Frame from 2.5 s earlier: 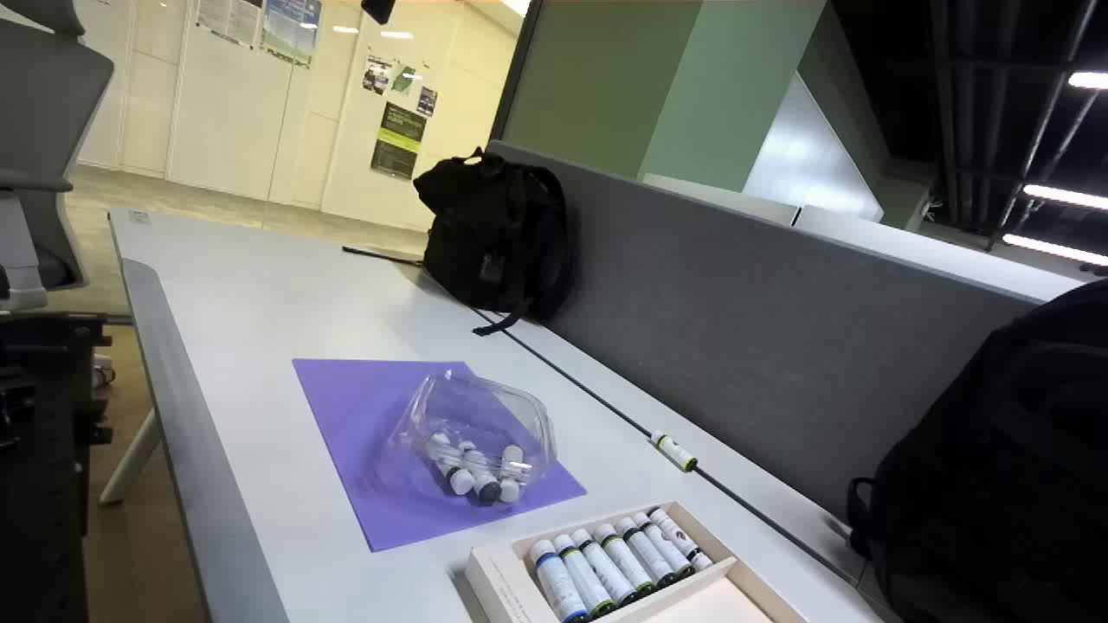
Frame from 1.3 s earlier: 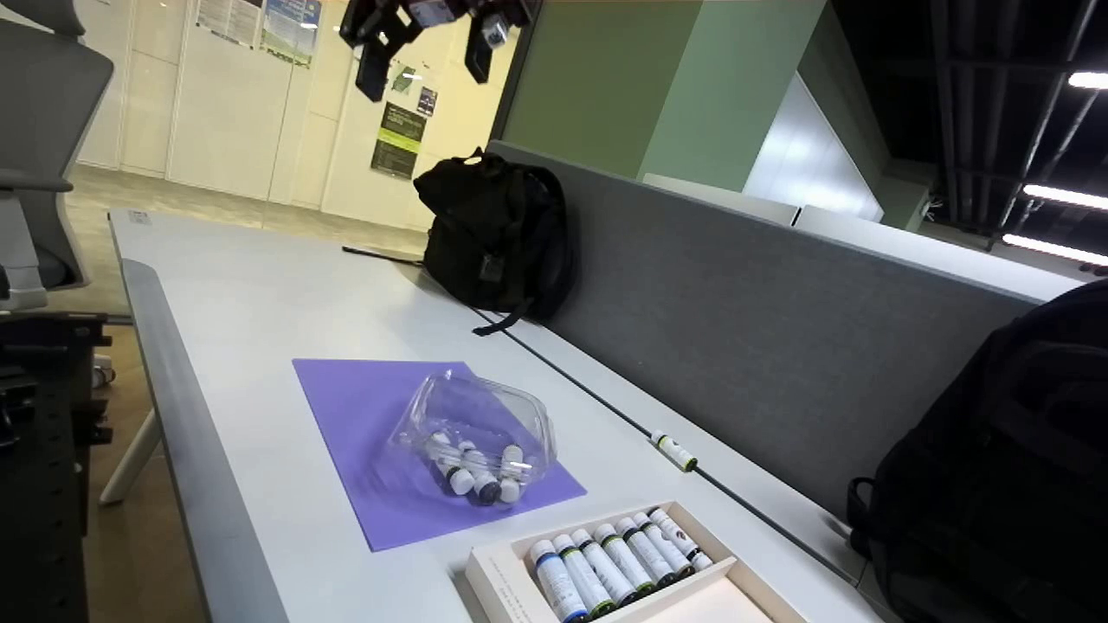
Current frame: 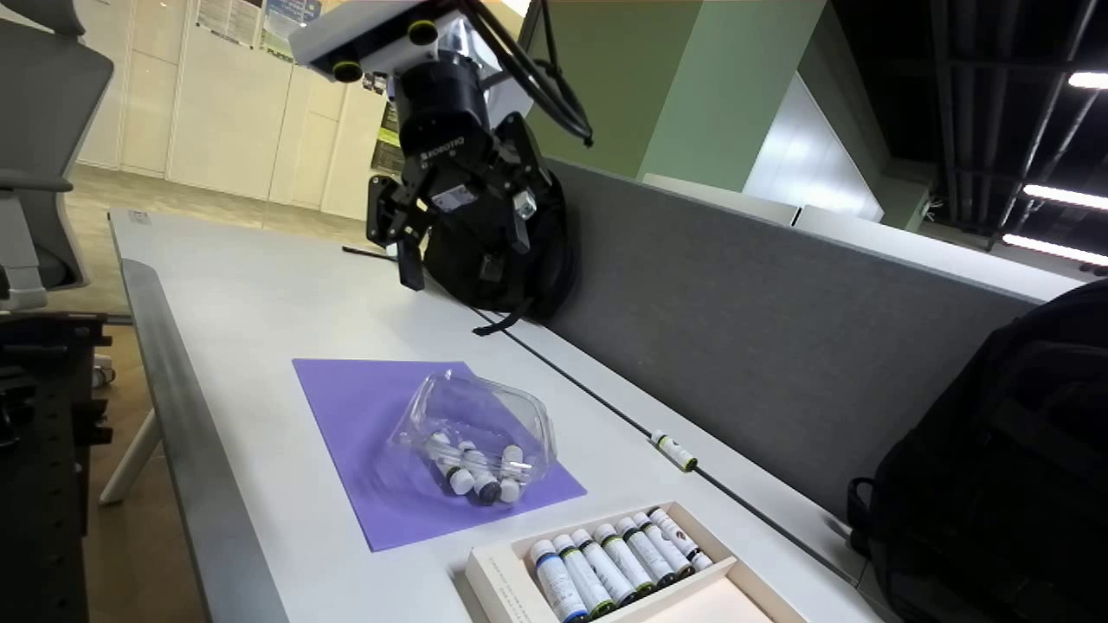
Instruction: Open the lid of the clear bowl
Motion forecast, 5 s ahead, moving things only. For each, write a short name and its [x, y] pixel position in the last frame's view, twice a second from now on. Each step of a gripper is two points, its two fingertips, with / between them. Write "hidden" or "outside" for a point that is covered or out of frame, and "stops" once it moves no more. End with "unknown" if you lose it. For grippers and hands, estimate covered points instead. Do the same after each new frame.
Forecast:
clear plastic lid: [476, 426] [476, 426] [476, 426] [476, 426] [479, 425] [486, 421] [494, 412] [513, 395] [520, 397] [487, 422] [487, 422]
gripper: [516, 249]/[418, 284] [500, 285]/[400, 315] [485, 357]/[384, 385] [473, 408]/[376, 438] [480, 408]/[394, 442] [486, 404]/[404, 438] [496, 385]/[417, 421] [537, 328]/[462, 378] [598, 267]/[525, 334] [690, 332]/[589, 401] [576, 393]/[476, 421]

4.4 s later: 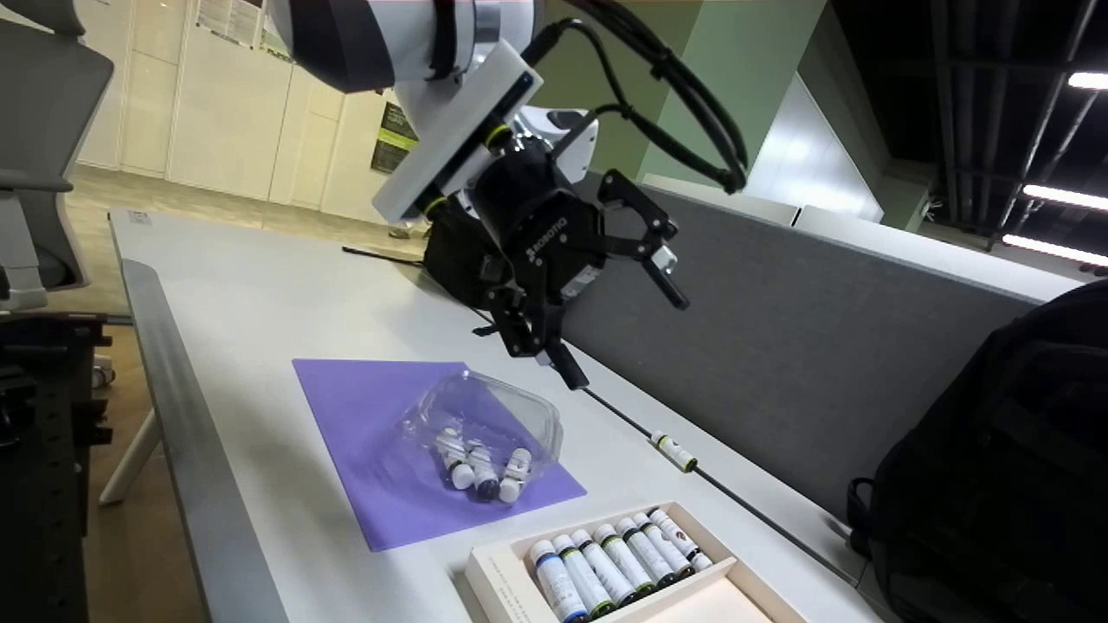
clear plastic lid: [487, 422] [487, 422] [487, 422] [487, 422] [487, 422] [487, 422] [487, 422] [489, 421] [501, 415] [516, 407] [551, 389]
gripper: [677, 312]/[582, 383] [607, 389]/[502, 424] [488, 408]/[399, 422] [462, 416]/[376, 425] [467, 412]/[381, 420] [483, 405]/[397, 414] [485, 406]/[399, 415] [494, 411]/[407, 421] [526, 404]/[440, 425] [550, 389]/[468, 418] [611, 337]/[529, 378]

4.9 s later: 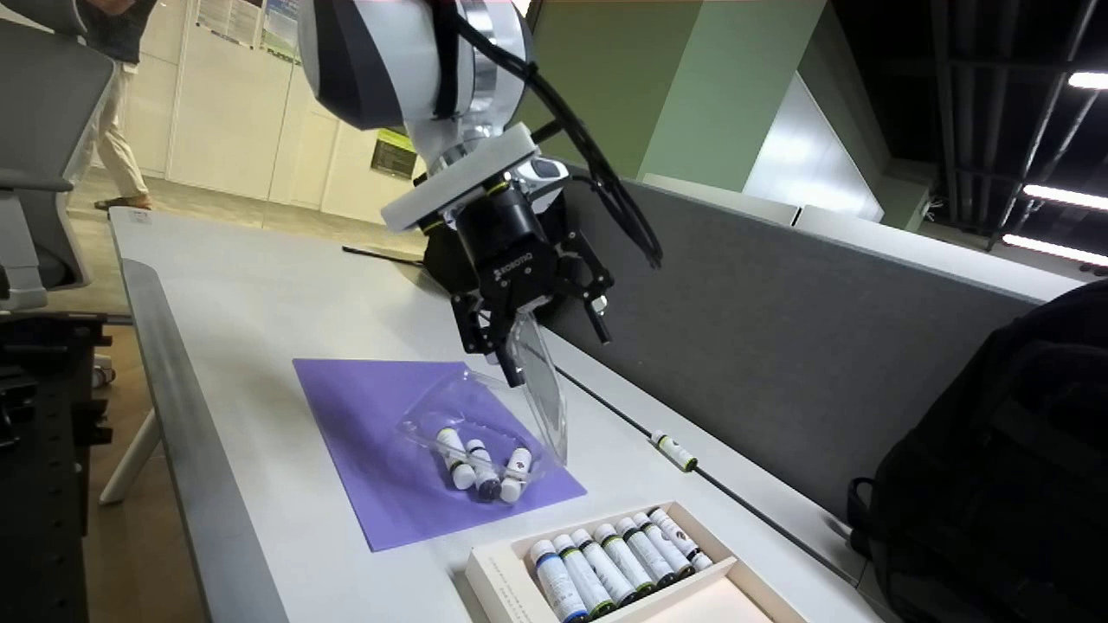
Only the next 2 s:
clear plastic lid: [538, 384] [634, 423] [637, 447] [632, 470] [628, 490]
gripper: [600, 344]/[519, 383] [749, 357]/[629, 419] outside [976, 234]/[769, 337] [756, 129]/[658, 173]

